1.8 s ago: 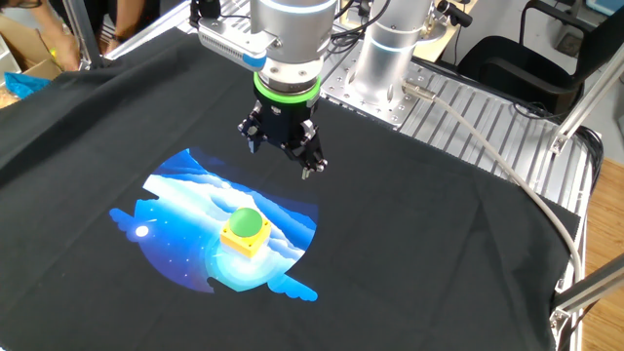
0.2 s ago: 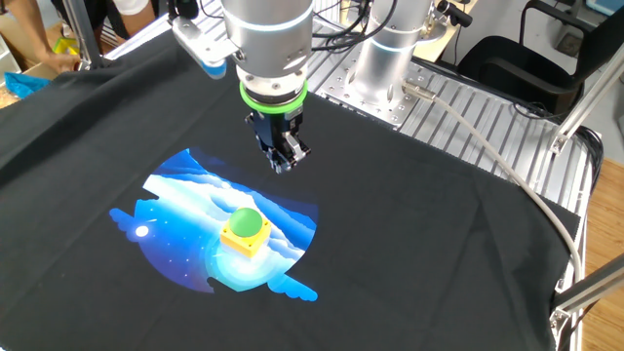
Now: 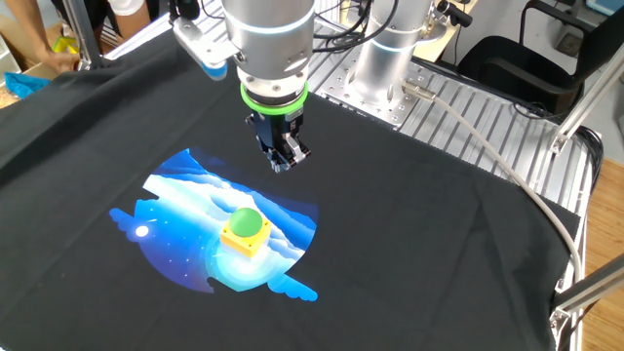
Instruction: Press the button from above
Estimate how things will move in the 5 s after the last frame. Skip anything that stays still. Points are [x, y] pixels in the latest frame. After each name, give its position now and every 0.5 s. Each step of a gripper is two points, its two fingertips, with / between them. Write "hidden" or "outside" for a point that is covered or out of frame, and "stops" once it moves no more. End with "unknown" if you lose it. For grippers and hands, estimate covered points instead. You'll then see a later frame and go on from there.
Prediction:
gripper: [280, 168]/[280, 168] [279, 168]/[279, 168] [278, 168]/[278, 168] [272, 170]/[272, 170] [268, 176]/[268, 176] [266, 180]/[266, 180] [275, 176]/[275, 176] stops

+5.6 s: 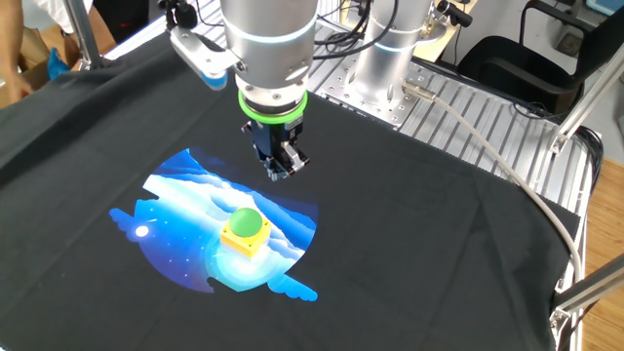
gripper: [276, 176]/[276, 176] [265, 188]/[265, 188] [251, 195]/[251, 195] [244, 202]/[244, 202] [245, 207]/[245, 207] [242, 212]/[242, 212] stops

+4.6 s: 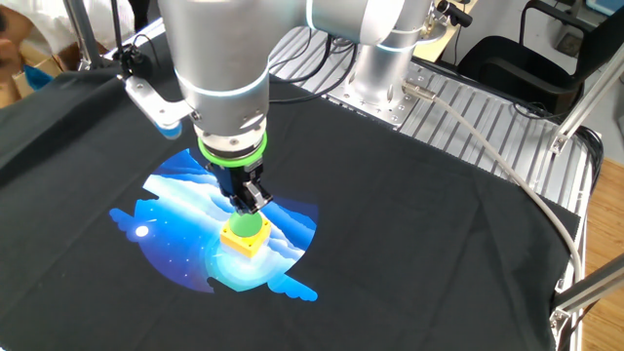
gripper: [242, 212]/[242, 212] [242, 211]/[242, 211] [241, 213]/[241, 213] [242, 211]/[242, 211] [244, 211]/[244, 211] [243, 218]/[243, 218] [241, 222]/[241, 222] [240, 224]/[240, 224] [239, 227]/[239, 227] stops

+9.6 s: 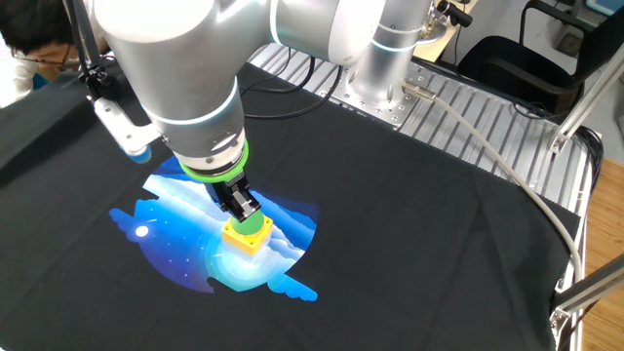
gripper: [236, 213]/[236, 213] [236, 212]/[236, 212] [236, 213]/[236, 213] [236, 213]/[236, 213] [242, 215]/[242, 215] [244, 216]/[244, 216] [245, 220]/[245, 220] [245, 222]/[245, 222] [244, 211]/[244, 211] stops

